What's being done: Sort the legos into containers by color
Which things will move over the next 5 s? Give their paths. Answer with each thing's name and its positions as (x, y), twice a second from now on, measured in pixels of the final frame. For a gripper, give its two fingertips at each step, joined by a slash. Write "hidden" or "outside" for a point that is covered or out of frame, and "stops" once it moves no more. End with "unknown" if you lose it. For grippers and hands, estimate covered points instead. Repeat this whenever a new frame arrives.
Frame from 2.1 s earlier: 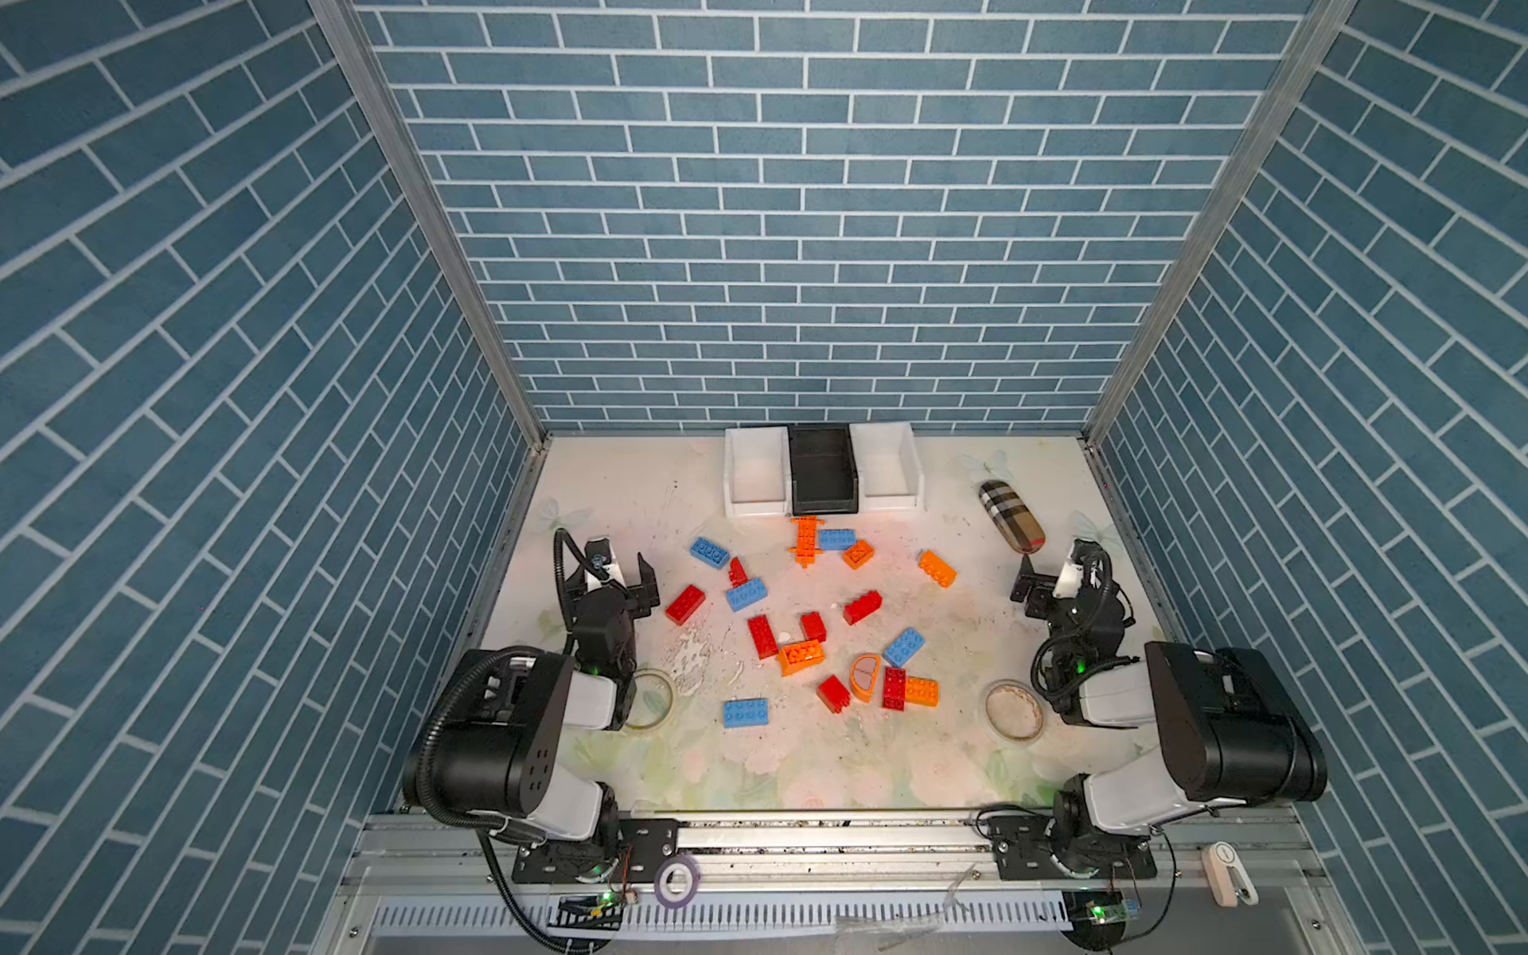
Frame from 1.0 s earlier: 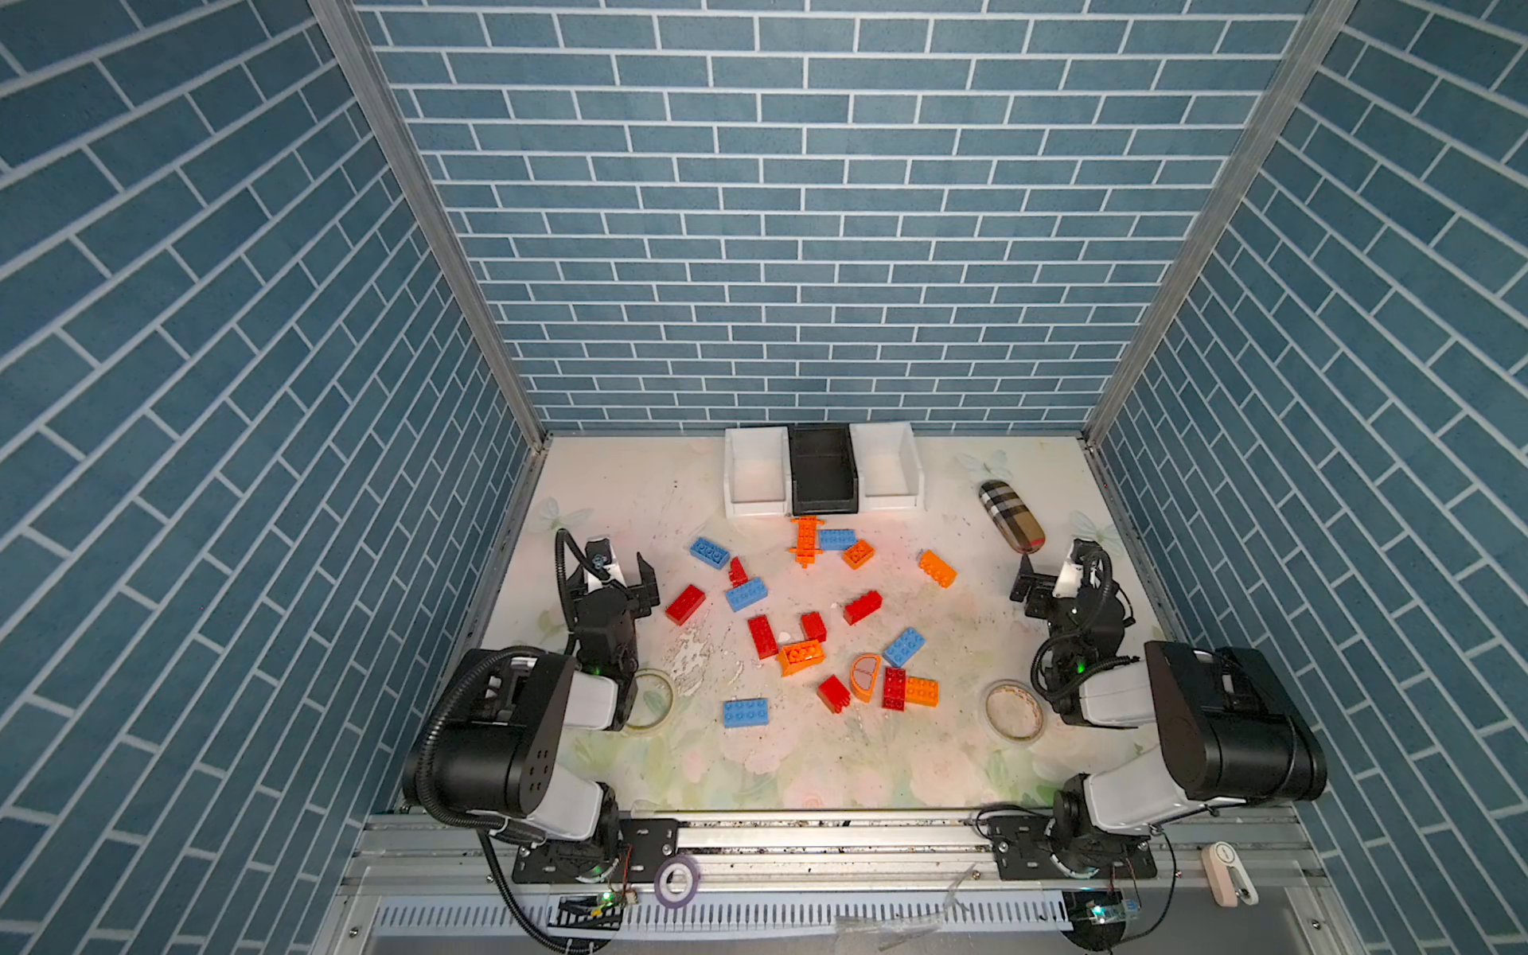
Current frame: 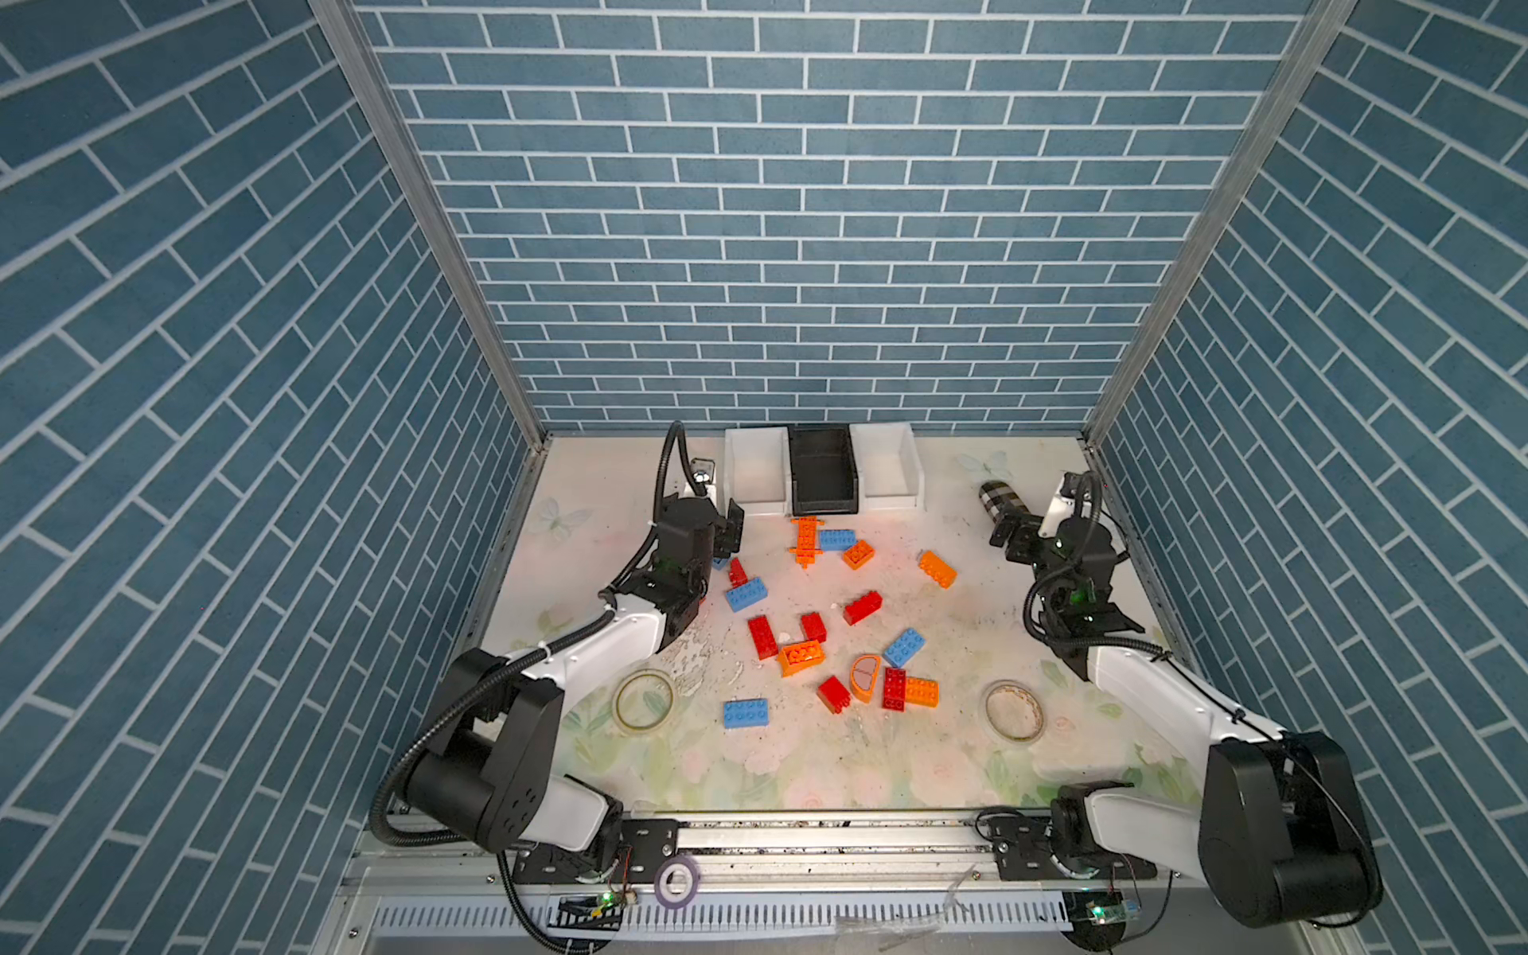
long orange lego piece: (807, 540) (807, 540) (807, 540) (807, 540) (806, 540) (801, 550) (798, 550) (780, 504) (767, 477) (764, 480) hidden
robot's left gripper: (681, 496)/(730, 503) (754, 547)/(789, 553) (791, 521)/(820, 524) (789, 535)/(815, 538) (792, 535)/(818, 538) (793, 544)/(810, 546) (791, 546)/(808, 549) (770, 494)/(788, 495) (760, 459)/(776, 459) (750, 471)/(775, 472) (742, 479)/(771, 480)
robot's right gripper: (1004, 501)/(1065, 513) (952, 531)/(1000, 539) (942, 544)/(987, 553) (940, 543)/(985, 552) (940, 546)/(983, 556) (941, 546)/(984, 556) (941, 547)/(985, 557) (938, 546)/(980, 555) (931, 548)/(972, 553) (913, 558)/(950, 557) (917, 573)/(948, 572)

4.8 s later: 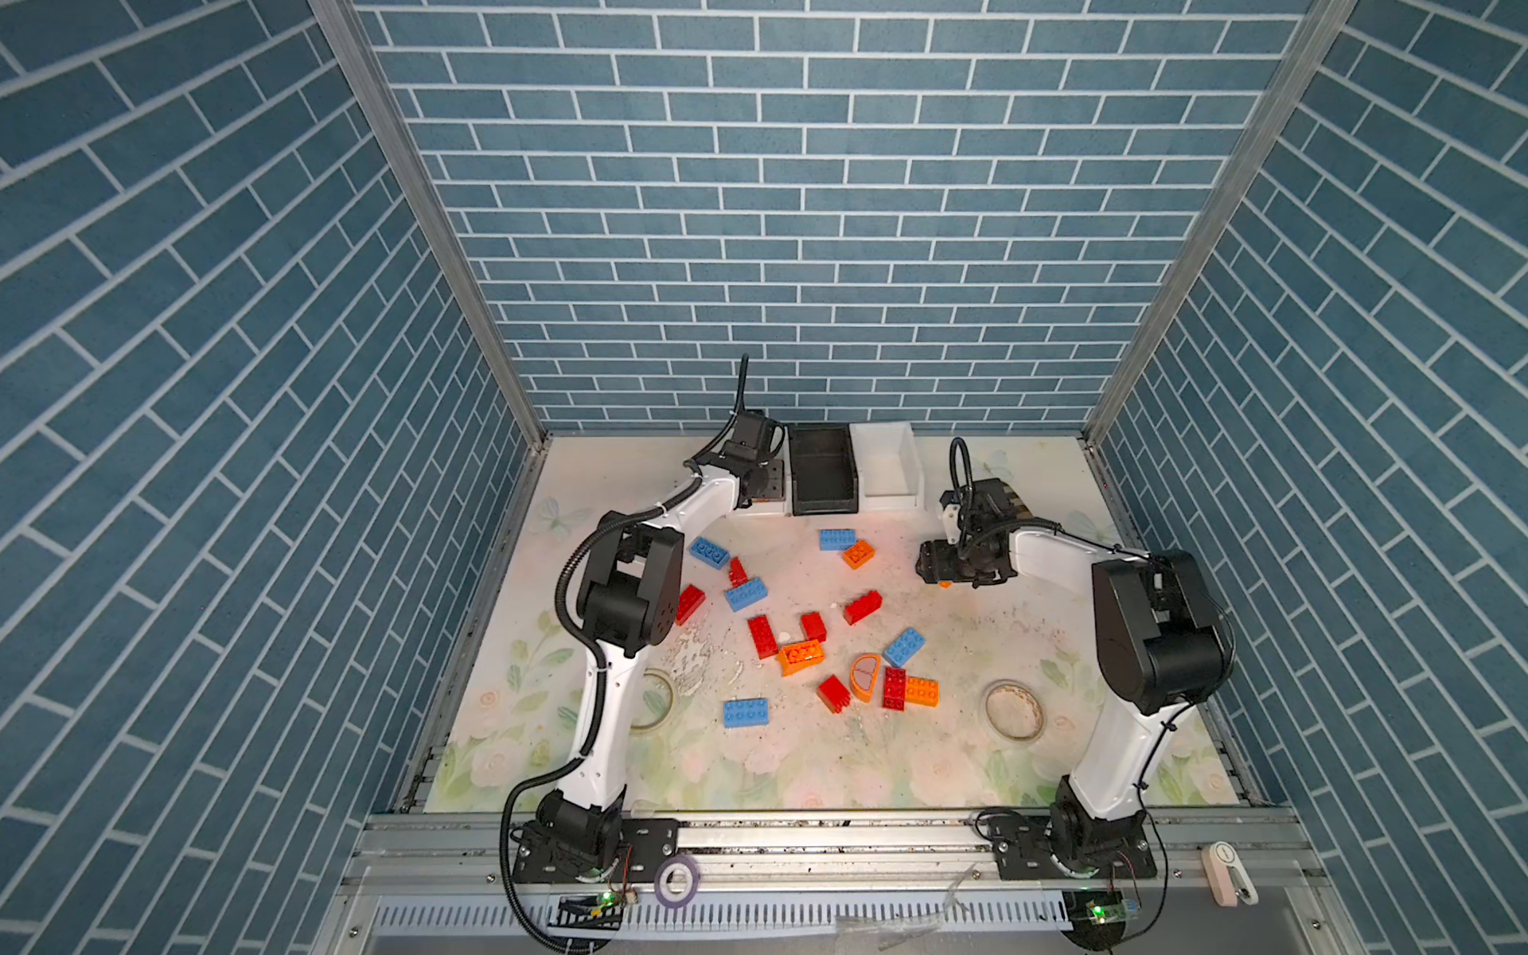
orange lego brick: (936, 568) (934, 570) (924, 580) (881, 537) (812, 501) (783, 465) (777, 458) (761, 485) stops
robot's left gripper: (748, 477)/(775, 478) (730, 485)/(762, 485) (704, 562)/(737, 561) (669, 579)/(708, 574) (654, 600)/(696, 594) (654, 604)/(697, 599) (658, 610)/(699, 608) (666, 612)/(701, 610) (674, 608)/(701, 607) stops
robot's right gripper: (916, 570)/(951, 569) (918, 578)/(938, 577) (915, 590)/(926, 590) (871, 549)/(880, 551) (800, 507)/(805, 509) (772, 469)/(776, 473) (767, 454)/(772, 458) (764, 455)/(779, 463) (768, 471)/(788, 476) (801, 500)/(825, 503) (823, 524)/(849, 526)

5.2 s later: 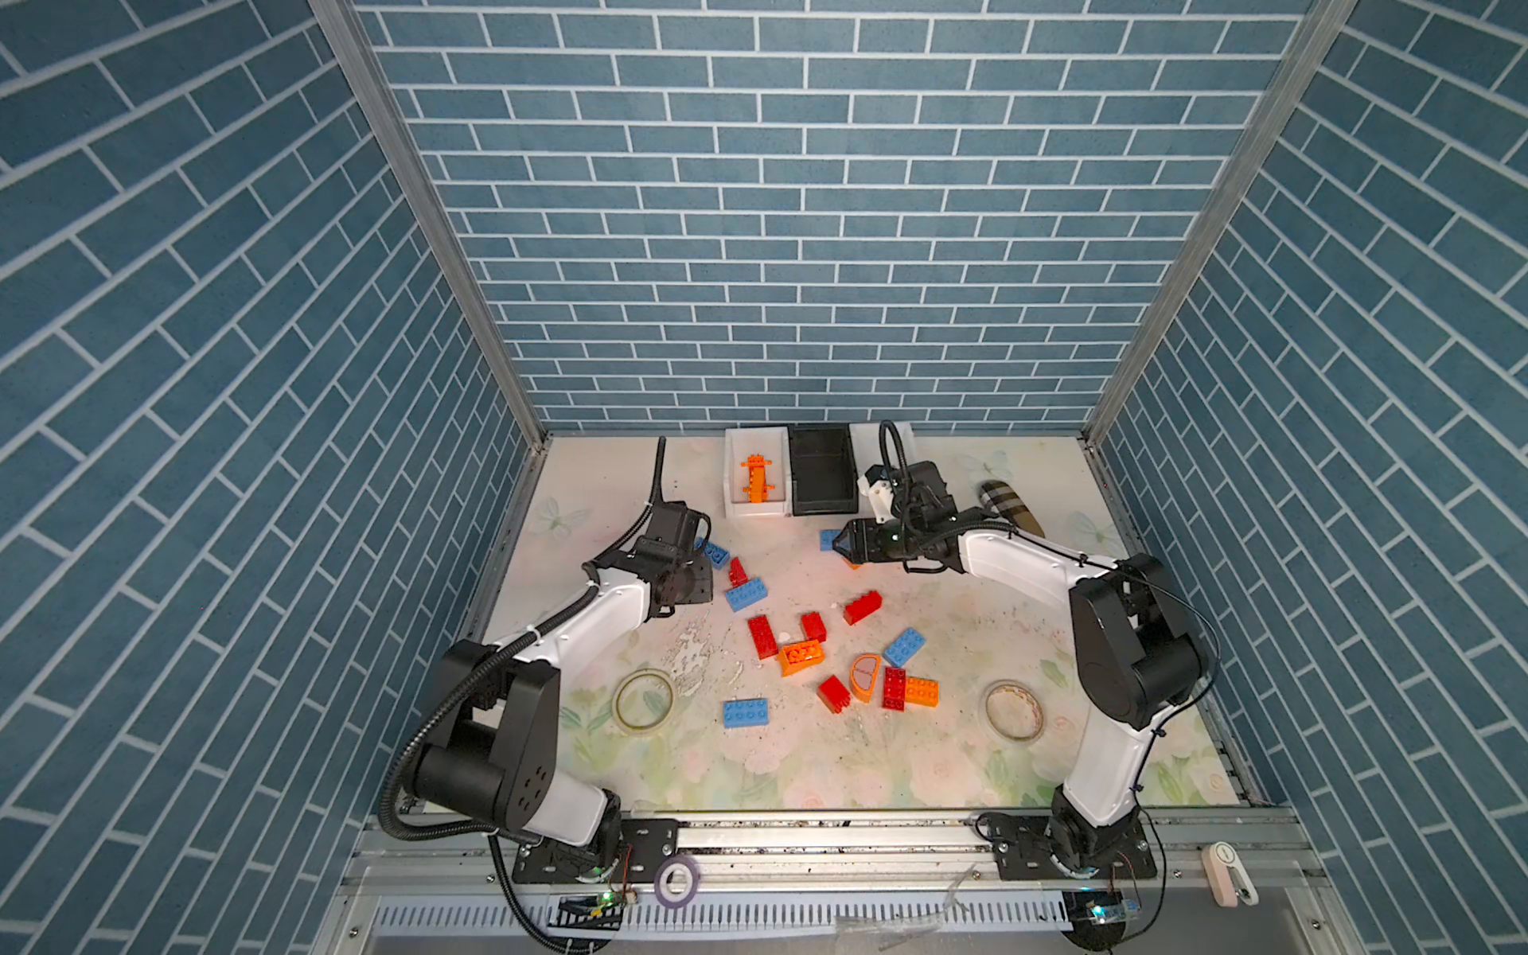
red lego brick: hidden (766, 492) (785, 470) (808, 451) (819, 441) (823, 445) (820, 475) stops
red lego brick: (862, 606) (862, 606) hidden hidden hidden hidden hidden (855, 547) (847, 503) (840, 469) (833, 449)
robot's left gripper: (683, 582)/(702, 581) (739, 536)/(757, 537) (779, 486)/(795, 487) (802, 470)/(817, 471) (814, 456)/(829, 457) (816, 461)/(831, 461) (808, 468)/(834, 468) (781, 467)/(810, 468) (722, 525)/(752, 518) (702, 549)/(732, 537) (692, 552)/(724, 531)
robot's right gripper: (833, 545)/(860, 544) (843, 593)/(878, 583) (841, 622)/(877, 606) (839, 612)/(879, 602) (835, 616)/(876, 610) (841, 613)/(876, 608) (844, 603)/(879, 600) (843, 544)/(874, 548) (834, 488)/(856, 500) (825, 460)/(841, 477) (825, 437)/(841, 459)

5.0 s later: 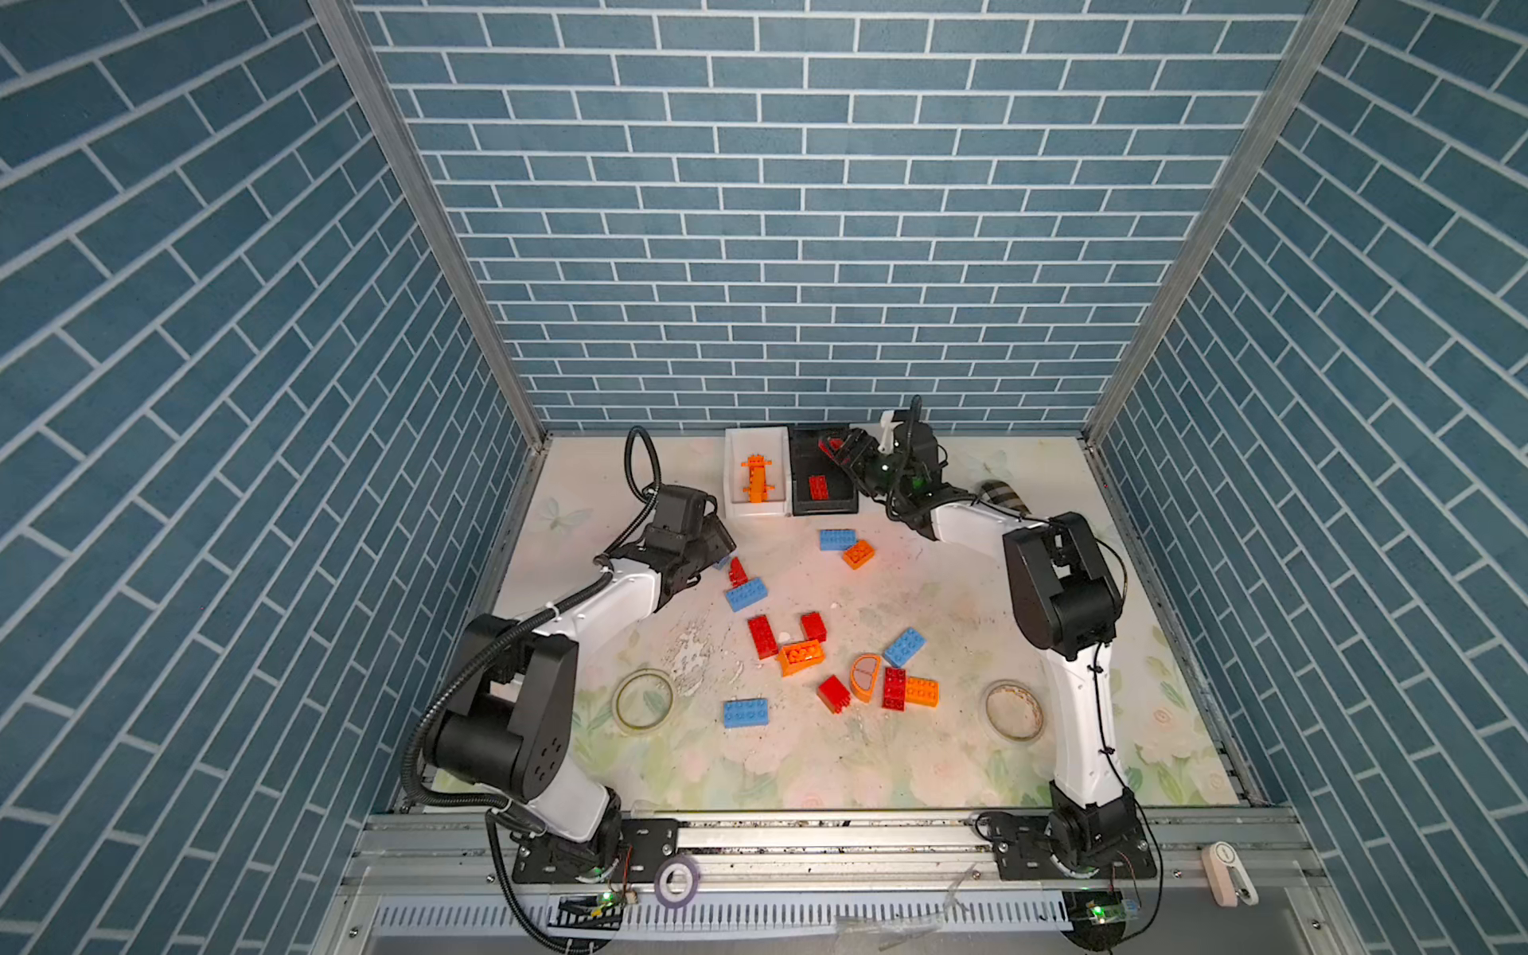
blue lego brick: hidden (709, 552) hidden (711, 554) hidden hidden hidden (845, 458) (874, 449) (886, 450) (887, 457)
robot's left gripper: (692, 552)/(724, 531) (698, 547)/(728, 524) (703, 562)/(730, 539) (702, 558)/(723, 540) (693, 556)/(708, 547) (699, 529)/(716, 523) (786, 479)/(802, 479) (847, 462)/(861, 463) (874, 449)/(887, 449) stops
robot's right gripper: (825, 437)/(841, 459) (826, 437)/(844, 462) (841, 451)/(860, 475) (857, 479)/(880, 501) (861, 487)/(885, 507) (881, 504)/(913, 515) (890, 548)/(925, 546) (892, 604)/(931, 601) (905, 660)/(945, 663) (913, 683)/(948, 690) (906, 685)/(939, 692)

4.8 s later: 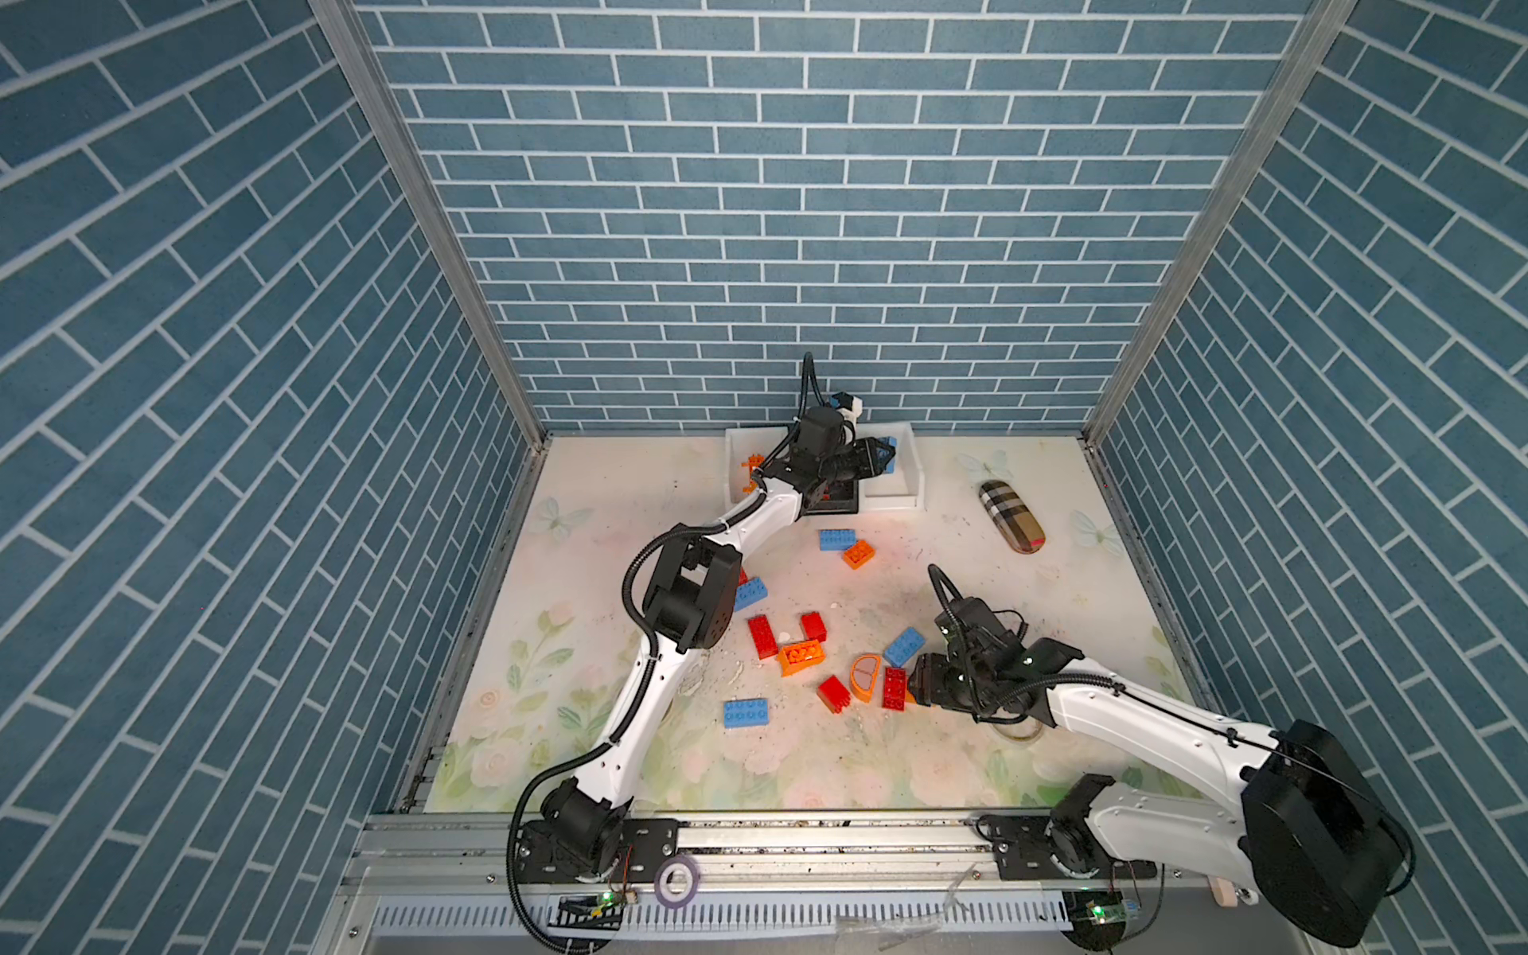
orange lego brick: (919, 690) (919, 690) hidden hidden (928, 687) (917, 642) (879, 540) (813, 477) (787, 442) (783, 444) (769, 458)
robot's left gripper: (881, 452)/(894, 450) (876, 455)/(894, 451) (869, 461)/(890, 459) (836, 449)/(861, 448) (784, 484)/(812, 486) (766, 510)/(793, 513) (719, 552)/(747, 549) (701, 578)/(732, 573) (700, 588)/(733, 581) (713, 574)/(745, 564) (720, 571)/(752, 560)
robot's right gripper: (909, 686)/(943, 693) (909, 686)/(939, 692) (911, 689)/(949, 696) (913, 682)/(946, 687) (917, 681)/(946, 685) (914, 638)/(942, 644) (870, 526)/(893, 532) (804, 456)/(818, 464) (779, 424)/(789, 433) stops

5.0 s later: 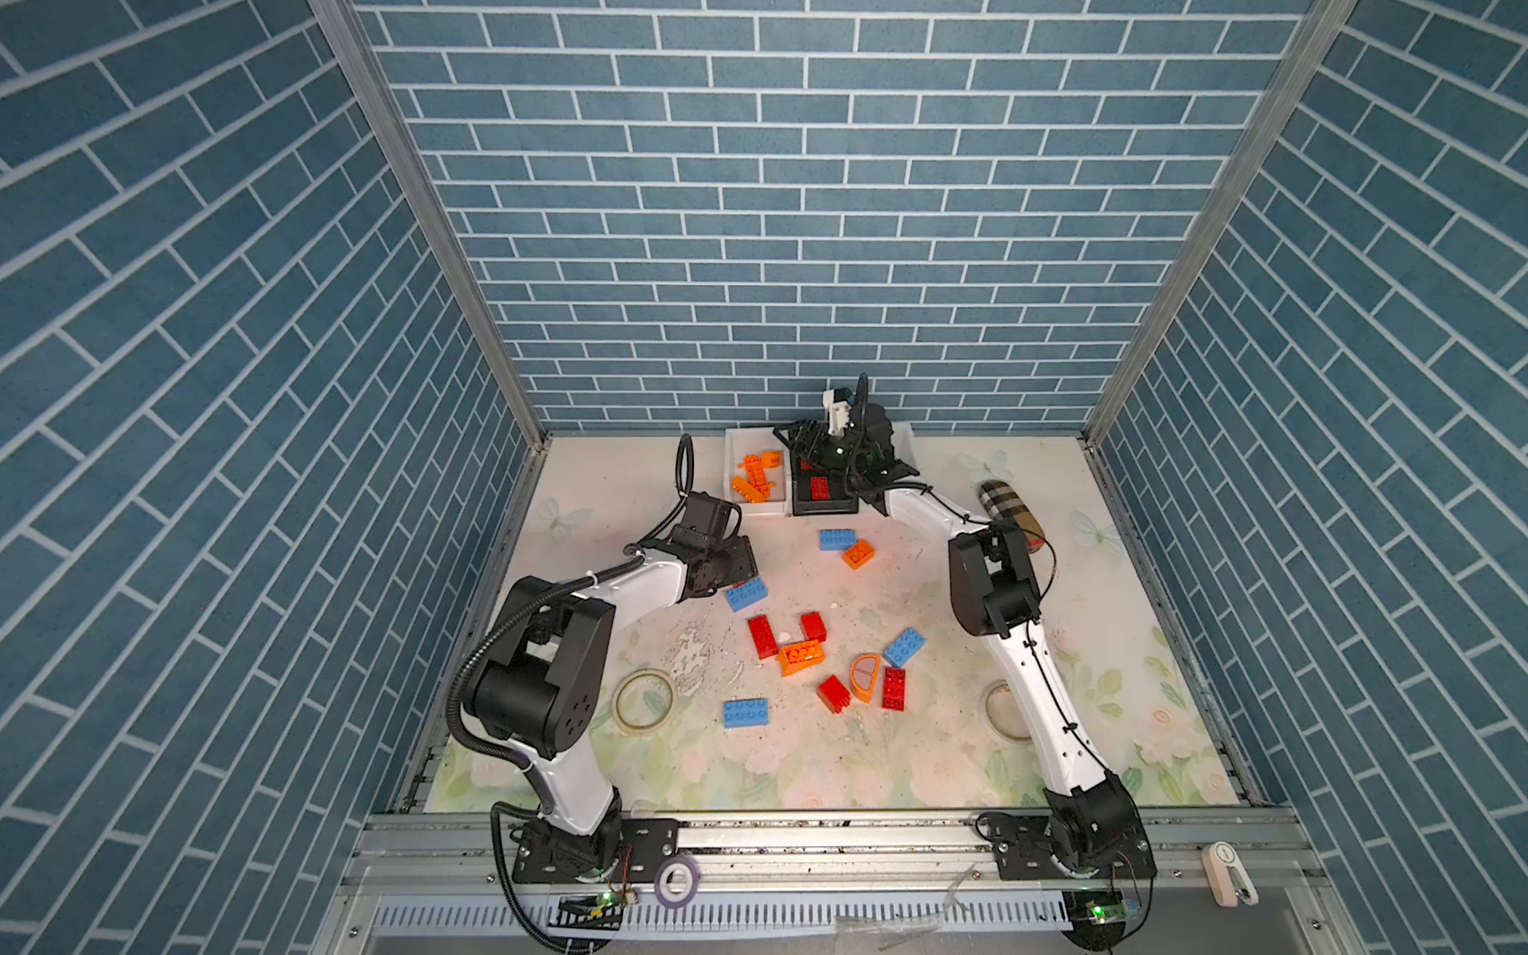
narrow red lego brick: hidden hidden hidden hidden hidden (789, 493) (810, 464) (823, 454) (833, 470) (838, 485) (838, 485)
robot's left gripper: (720, 571)/(752, 560) (726, 570)/(751, 562) (731, 573)/(746, 568) (736, 562)/(747, 559) (755, 532)/(766, 529) (787, 478)/(797, 474) (809, 463)/(817, 458) (821, 442)/(828, 436) (822, 450)/(834, 439) (816, 458)/(832, 445) (795, 442)/(816, 433)
robot's right gripper: (771, 430)/(787, 442) (770, 435)/(788, 445) (789, 434)/(810, 443) (820, 488)/(844, 494) (839, 539)/(865, 543) (853, 580)/(881, 579) (851, 626)/(880, 623) (837, 639)/(867, 635) (835, 642)/(864, 638) (803, 634)/(836, 627) (797, 635)/(830, 627)

